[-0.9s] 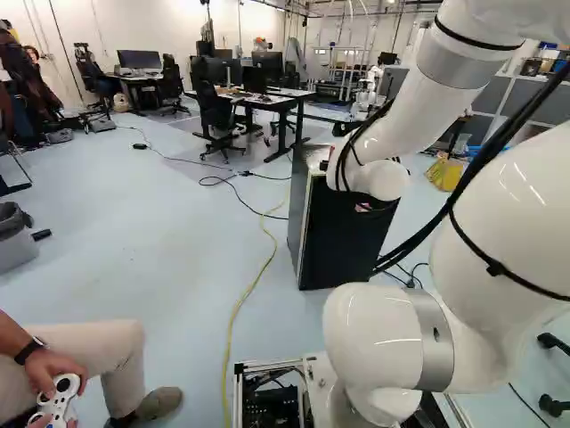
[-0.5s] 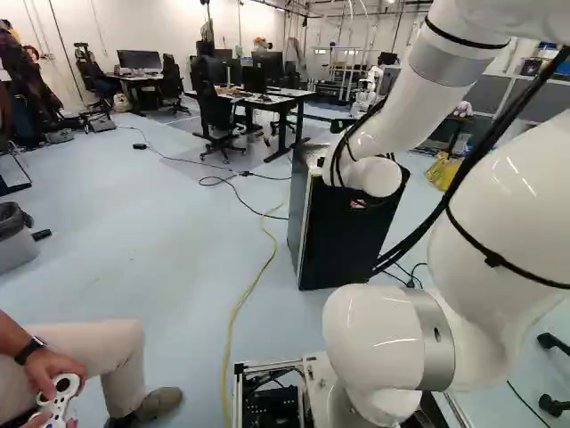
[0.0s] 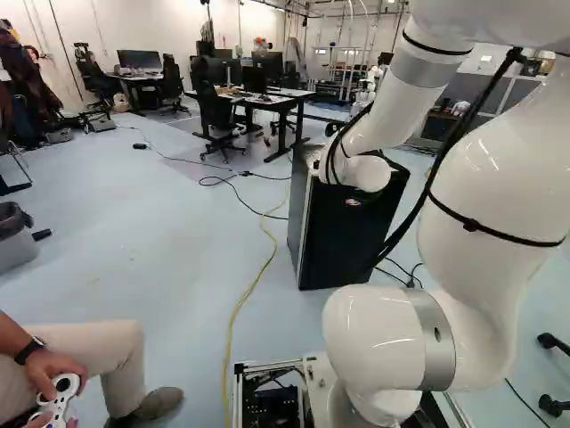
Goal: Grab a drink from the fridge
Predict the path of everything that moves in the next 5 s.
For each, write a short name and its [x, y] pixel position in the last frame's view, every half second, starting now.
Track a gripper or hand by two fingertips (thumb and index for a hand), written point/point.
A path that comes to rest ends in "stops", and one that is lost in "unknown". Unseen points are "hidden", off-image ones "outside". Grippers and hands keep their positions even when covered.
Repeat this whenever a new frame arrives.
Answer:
hand on the left: [50, 413]/[72, 420] [49, 414]/[72, 421] [48, 414]/[71, 421] [48, 413]/[71, 421] [40, 420]/[71, 420] [38, 426]/[71, 421] [45, 425]/[71, 422] [39, 426]/[72, 422] outside outside outside
robot's right gripper: [320, 164]/[355, 166] [318, 160]/[352, 161] [320, 155]/[352, 157] [323, 152]/[354, 153] [325, 151]/[355, 154] [331, 151]/[348, 153] [335, 147]/[346, 148] [336, 141]/[347, 142] [335, 142]/[346, 143] [330, 145]/[342, 146] [323, 151]/[335, 152]

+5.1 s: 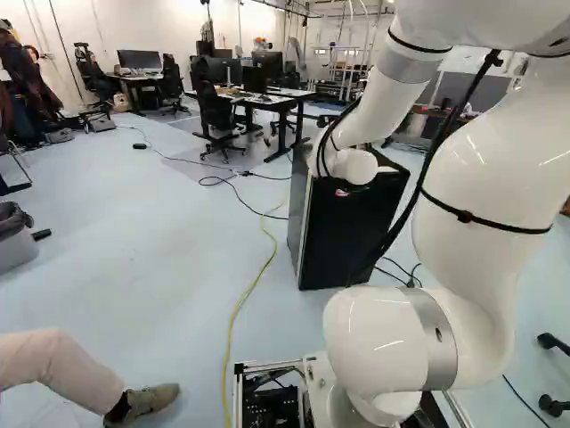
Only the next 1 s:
robot's right gripper: [322, 153]/[334, 154] [314, 167]/[326, 167] [309, 179]/[322, 179]

